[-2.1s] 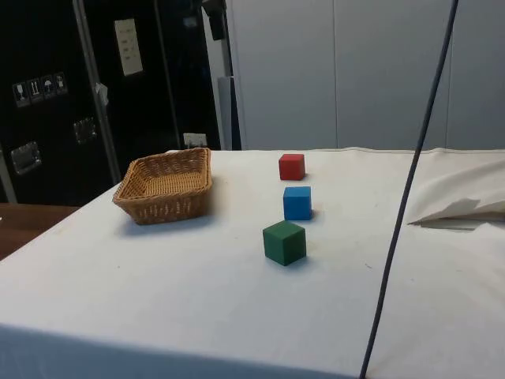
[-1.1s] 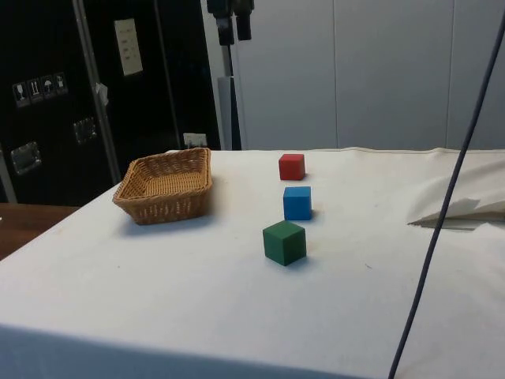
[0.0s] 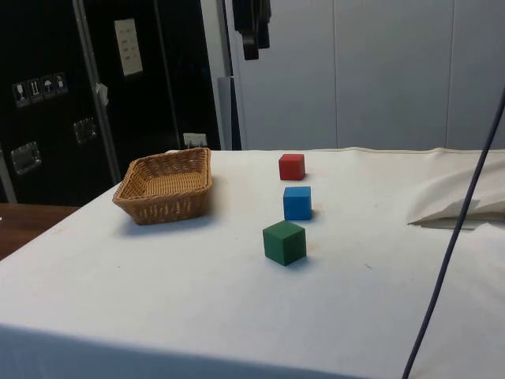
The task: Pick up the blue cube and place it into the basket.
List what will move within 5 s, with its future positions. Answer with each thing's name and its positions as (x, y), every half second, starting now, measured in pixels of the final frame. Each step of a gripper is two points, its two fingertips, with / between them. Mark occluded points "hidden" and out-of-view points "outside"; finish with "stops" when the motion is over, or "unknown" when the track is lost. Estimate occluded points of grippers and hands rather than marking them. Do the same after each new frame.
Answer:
robot gripper: (251, 58)/(263, 47) (262, 81)/(273, 70) (273, 104)/(282, 92) (281, 121)/(290, 108) (287, 134)/(295, 119) (289, 153)/(296, 137) (288, 171)/(295, 154) (289, 180)/(296, 162) (291, 191)/(298, 173) (292, 200)/(299, 182) (293, 207)/(300, 189)

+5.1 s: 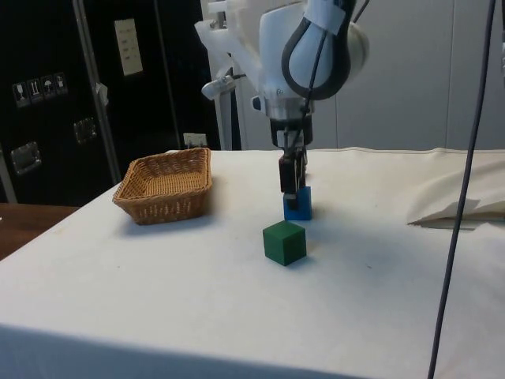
blue cube: (297, 203) (297, 203) (298, 202) (294, 195) (287, 174) (279, 148) (265, 133) (242, 134) (220, 135) (196, 135) (176, 137)
robot gripper: (293, 208)/(300, 190) (292, 214)/(300, 196) (293, 214)/(300, 198) (290, 205)/(297, 192) (283, 184)/(290, 171) (275, 158)/(282, 147) (260, 142)/(268, 132) (237, 143)/(247, 133) (213, 144)/(225, 133) (189, 144)/(203, 134) (168, 146)/(184, 136)

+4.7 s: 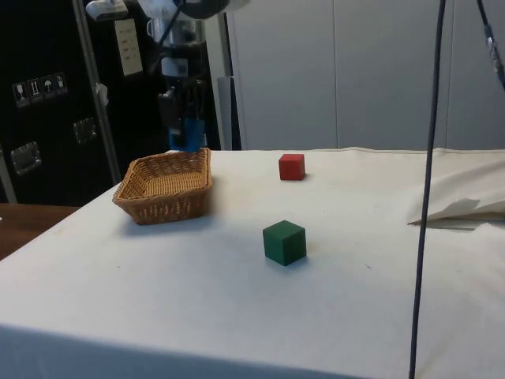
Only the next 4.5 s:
blue cube: (187, 135) (169, 138) (168, 149) (168, 159) (167, 167) (167, 172) (167, 178) stops
robot gripper: (179, 144)/(194, 134) (160, 148)/(177, 137) (159, 158)/(176, 147) (158, 168)/(176, 157) (157, 175)/(176, 164) (156, 180)/(177, 166) (154, 184)/(178, 168) (151, 178)/(177, 162) (146, 158)/(173, 144) (141, 138)/(169, 126)

